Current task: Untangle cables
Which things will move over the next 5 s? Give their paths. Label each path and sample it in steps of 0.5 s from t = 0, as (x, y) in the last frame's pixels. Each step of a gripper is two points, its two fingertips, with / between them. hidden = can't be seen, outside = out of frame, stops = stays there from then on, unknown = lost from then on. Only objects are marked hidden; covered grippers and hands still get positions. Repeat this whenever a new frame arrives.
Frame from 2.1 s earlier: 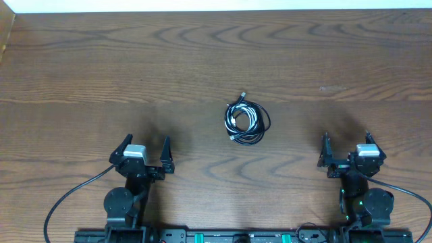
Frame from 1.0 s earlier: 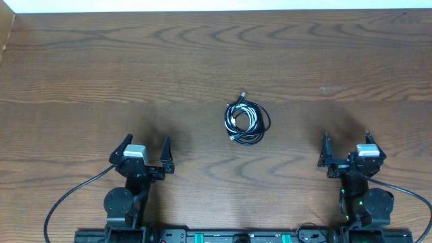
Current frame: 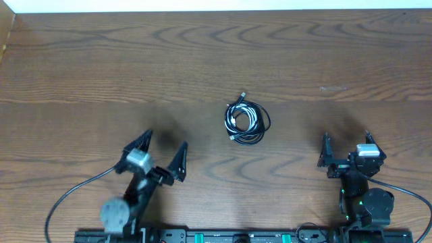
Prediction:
robot's left gripper: (153, 129)/(185, 143) (144, 127)/(180, 143) (161, 129)/(192, 131) (166, 136)/(202, 137) (165, 131)/(201, 132) (167, 134)/(203, 134) stops
robot's right gripper: (326, 135)/(365, 134) (326, 135)/(365, 134) (327, 135)/(366, 134) (327, 135)/(366, 134) (327, 135)/(366, 134) (318, 137)/(356, 132) (288, 162)/(305, 144) (296, 172)/(309, 143) (293, 160)/(317, 143) (273, 139)/(297, 122) (259, 118)/(277, 118)

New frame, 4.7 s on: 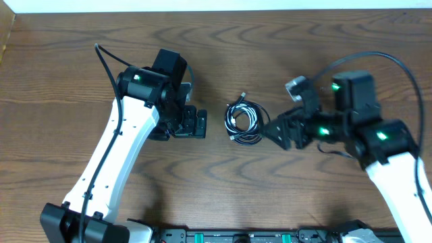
long black cable: (250, 122) (250, 122) (250, 122) (250, 122) (250, 122) (250, 123) (250, 123) (250, 123) (248, 124) (253, 101) (267, 71)
short black cable: (245, 123) (245, 123) (245, 123) (245, 123) (245, 123) (244, 124) (244, 124) (244, 124) (242, 124) (244, 116) (248, 105)
white cable: (242, 119) (242, 119) (242, 119) (242, 119) (241, 120) (241, 120) (241, 120) (241, 120) (238, 122) (247, 120) (257, 99)
robot's right gripper: (261, 128)/(277, 119) (254, 118)/(271, 121) (249, 119)/(263, 123) (252, 122)/(263, 125) (252, 125)/(263, 127) (255, 123)/(264, 126) (250, 123)/(260, 125) (252, 124)/(260, 126) (257, 126)/(257, 126) (271, 70)/(271, 70) (274, 46)/(274, 46)

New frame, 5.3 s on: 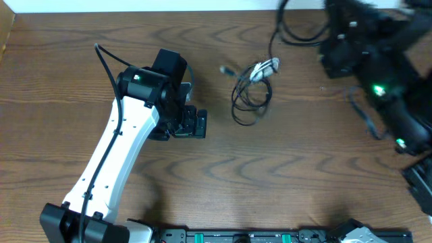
long black cable: (283, 49) (267, 76) (276, 82) (285, 89) (279, 98) (273, 108) (270, 110) (269, 110) (272, 100) (279, 74) (306, 80)
short black cable: (250, 96) (256, 105) stops
white cable: (264, 70) (270, 97) (270, 95) (270, 94) (270, 93) (270, 93) (270, 92) (270, 92) (269, 92) (268, 90) (269, 87)
robot's right gripper: outside (279, 43)/(279, 43) (325, 22)/(325, 22) (324, 56)/(324, 56) (320, 61)/(320, 61) (341, 62)/(345, 63) (296, 73)/(322, 78) (259, 112)/(283, 113) (263, 123)/(263, 123) (278, 30)/(278, 30) (405, 22)/(405, 22)

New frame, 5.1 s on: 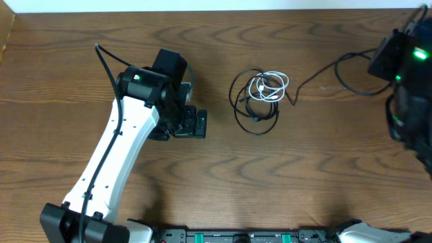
long black cable: (312, 82) (301, 91) (299, 100) (300, 109) (300, 109) (300, 107) (292, 61) (314, 93) (312, 97) (316, 77) (335, 67)
short black cable: (255, 103) (255, 103) (255, 103) (255, 103) (255, 103) (255, 103) (254, 106) (260, 112) (262, 115) (264, 112) (273, 107)
white cable: (269, 86) (269, 86) (269, 86) (269, 86) (269, 86) (269, 86) (248, 76) (263, 108) (269, 120) (275, 111) (287, 103)
robot's right gripper: (411, 28)/(411, 28) (378, 52)/(380, 52) (371, 77)/(379, 80) (321, 91)/(347, 102) (274, 103)/(294, 108) (280, 99)/(280, 99) outside (378, 11)/(378, 11) (297, 31)/(297, 31) outside outside

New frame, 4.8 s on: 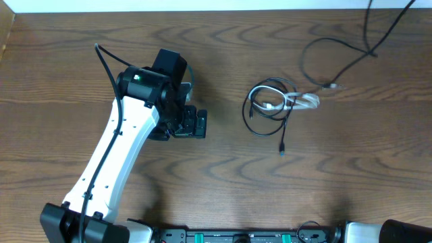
long black cable: (337, 61) (332, 76) (326, 89) (321, 103) (312, 109) (298, 115) (285, 123) stops
short black cable: (269, 109) (278, 105) stops
white cable: (283, 99) (292, 109) stops
robot's left gripper: (167, 134)/(203, 134) (167, 134)/(203, 134) (167, 134)/(203, 134) (167, 134)/(203, 134) (167, 134)/(203, 134) (172, 128)/(207, 128) (175, 122)/(209, 116) (177, 115)/(210, 108) (186, 116)/(217, 113) (193, 113)/(215, 110) (202, 112)/(210, 111)
robot's right gripper: outside outside (330, 46)/(330, 46) (298, 55)/(298, 55) (254, 68)/(254, 68) (226, 63)/(228, 63) (241, 55)/(275, 61) (289, 53)/(323, 65) stops

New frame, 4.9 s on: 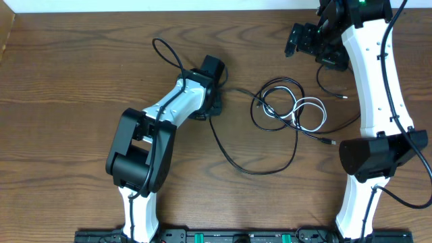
long black cable: (284, 123) (282, 126) (265, 109) (255, 117) (253, 127) (253, 128) (253, 128) (253, 128) (249, 123) (235, 111) (226, 129)
short black cable: (278, 105) (278, 105) (276, 104) (274, 104) (273, 103) (273, 103) (273, 103) (273, 103) (273, 103) (272, 103) (269, 104)
white cable: (294, 108) (294, 108) (292, 108) (289, 108) (288, 109) (288, 109) (288, 109) (288, 109) (287, 109) (286, 108) (282, 111)
robot's left gripper: (199, 112)/(211, 110) (202, 121)/(204, 121) (191, 74)/(193, 74) (129, 86)/(130, 85) (125, 117)/(150, 111) (124, 106)/(150, 96) (144, 111)/(167, 108) (149, 120)/(170, 119) (158, 113)/(159, 113) (158, 71)/(159, 71) (156, 110)/(157, 111)

